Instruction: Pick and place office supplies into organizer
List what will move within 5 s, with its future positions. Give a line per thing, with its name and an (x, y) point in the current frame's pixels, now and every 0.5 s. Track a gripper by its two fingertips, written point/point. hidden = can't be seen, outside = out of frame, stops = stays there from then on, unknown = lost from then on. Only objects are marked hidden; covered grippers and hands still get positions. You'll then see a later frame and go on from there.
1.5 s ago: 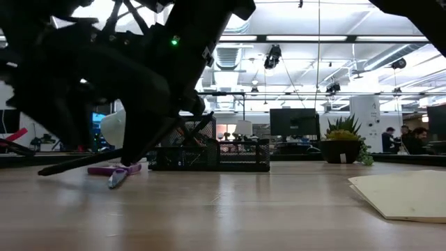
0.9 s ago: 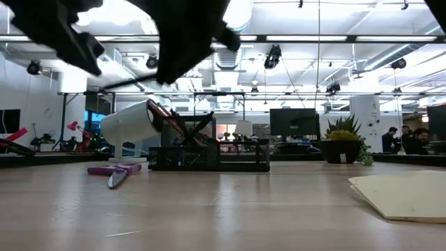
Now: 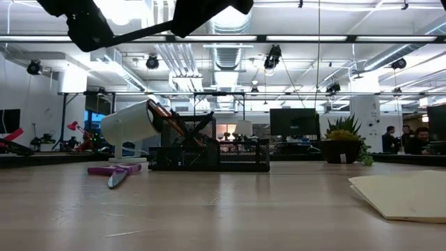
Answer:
black pen: (144, 32) (143, 25) (141, 17) (144, 21) (146, 29) (157, 49) (166, 75) (175, 101) (183, 123) (184, 130) (185, 135)
robot's left gripper: (111, 30)/(99, 9) (111, 40)/(93, 18) (113, 45)/(93, 24) (118, 33)/(110, 24) (121, 36)/(119, 34) (138, 45)/(137, 45) (165, 69)/(163, 70) (176, 89)/(174, 90) (187, 104)/(178, 108) (174, 69)/(164, 72) (99, 117)/(81, 118)
robot's right gripper: (178, 33)/(179, 34) (173, 25)/(174, 26) (170, 22)/(172, 23) (172, 28)/(174, 29) (173, 34)/(177, 36) (253, 64)/(262, 64) (279, 67)/(287, 66) (316, 62)/(323, 61) (320, 65)/(326, 65) (314, 78)/(319, 76) (262, 103)/(267, 102)

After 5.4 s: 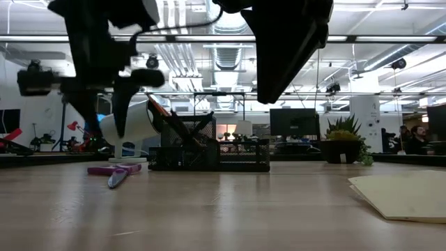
purple-handled scissors: (116, 174) (116, 174) (115, 173) (115, 170) (113, 171) (113, 171) (113, 171) (113, 171) (111, 170) (109, 170) (114, 146)
robot's left gripper: (124, 138)/(108, 141) (128, 165)/(114, 169) (124, 172)/(116, 174) (119, 153)/(116, 154) (113, 112)/(113, 112) (109, 148)/(109, 148) (121, 154)/(110, 157) (120, 162)/(106, 167) (106, 182)/(99, 184) (110, 173)/(103, 175) (111, 160)/(105, 161)
robot's right gripper: (263, 102)/(269, 102) (263, 102)/(269, 102) (263, 102)/(269, 102) (262, 101)/(267, 101) (253, 98)/(257, 98) (184, 111)/(193, 113) (186, 113)/(197, 116) (193, 123)/(202, 124) (196, 127)/(205, 128) (198, 130)/(207, 131) (200, 130)/(207, 131)

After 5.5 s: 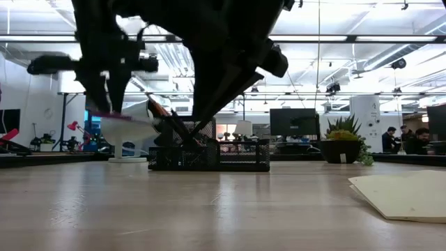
purple-handled scissors: (120, 117) (143, 101) (165, 85) (170, 109) (173, 116) (178, 115) (179, 115) (179, 115) (180, 113) (178, 114) (174, 118)
orange pencil: (181, 128) (181, 128) (181, 128) (182, 127) (186, 126) (190, 125) stops
robot's left gripper: (119, 116)/(114, 118) (144, 65)/(140, 67) (163, 64)/(160, 66) (168, 77)/(167, 77) (174, 66)/(173, 67) (181, 5)/(181, 5) (152, 45)/(152, 45) (145, 97)/(145, 97) (156, 101)/(156, 100) (159, 96)/(159, 95) (166, 79)/(166, 78)
robot's right gripper: (197, 117)/(204, 117) (227, 102)/(233, 101) (238, 87)/(245, 87) (249, 86)/(256, 86) (259, 84)/(266, 84) (256, 80)/(263, 81) (251, 85)/(258, 86) (244, 92)/(251, 93) (244, 92)/(252, 93) (248, 94)/(255, 94) (251, 93)/(258, 94)

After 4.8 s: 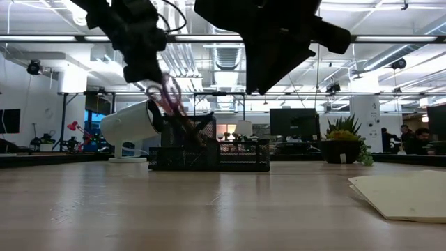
yellow sticky notes: (415, 196) (415, 196) (415, 196) (415, 196) (415, 196) (415, 196) (415, 196) (415, 196) (398, 193) (395, 197) (387, 199)
robot's left gripper: (165, 80)/(165, 80) (151, 76)/(151, 76) (148, 24)/(148, 23) outside outside outside outside (71, 16)/(69, 15) (44, 20)/(41, 18) (50, 23)/(47, 20) (56, 24)/(53, 21)
robot's right gripper: (250, 93)/(257, 93) (252, 93)/(260, 94) (254, 99)/(261, 99) (262, 16)/(263, 17) outside outside (388, 26)/(388, 28) (443, 93)/(434, 127) (430, 142)/(397, 154) (421, 193)/(384, 185) (414, 209)/(388, 200)

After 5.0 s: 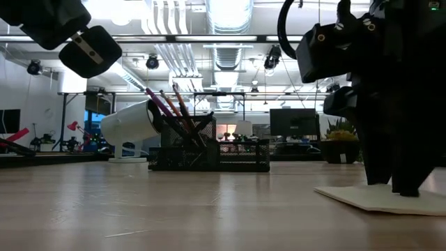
yellow sticky notes: (387, 199) (356, 189) (325, 178) stops
robot's left gripper: (56, 24)/(53, 21) (62, 26)/(59, 24) (65, 22)/(63, 19) (65, 27)/(63, 25) (67, 32)/(65, 30) (66, 35)/(64, 33) (108, 56)/(107, 54) (172, 5)/(171, 3) (263, 103)/(262, 102) (280, 139)/(280, 137) (275, 152)/(276, 150)
robot's right gripper: (414, 209)/(388, 200) (360, 192)/(360, 192) (288, 85)/(288, 85) (350, 99)/(343, 99) (374, 154)/(336, 141) (352, 180)/(325, 161) (330, 136)/(316, 131) (354, 146)/(351, 142) (367, 149)/(369, 147) (387, 160)/(390, 157) (375, 174)/(377, 171)

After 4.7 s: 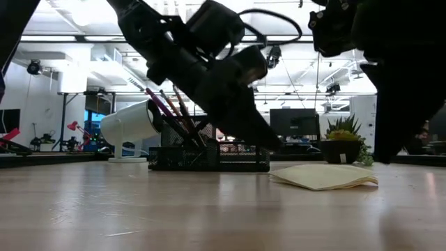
yellow sticky notes: (323, 176) (323, 176) (320, 176) (307, 166) (300, 154) (266, 120) (244, 128) (246, 147) (245, 156) (245, 159) (245, 160)
robot's left gripper: (278, 146)/(278, 145) (280, 160)/(279, 158) (284, 174)/(283, 171) (284, 167)/(280, 160) (285, 153)/(284, 152) (255, 84)/(255, 84) (233, 119)/(233, 119) (242, 135)/(242, 135) (247, 133)/(244, 140) (243, 109)/(238, 114) (224, 11)/outside
robot's right gripper: (380, 161)/(382, 158) (372, 178)/(374, 176) (351, 191)/(352, 189) (332, 191)/(334, 189) (313, 171)/(315, 170) (322, 76)/(325, 76) (320, 52)/(323, 52) (332, 55)/(335, 54) (341, 56)/(347, 55) (342, 56)/(349, 56) (361, 23)/(368, 27)

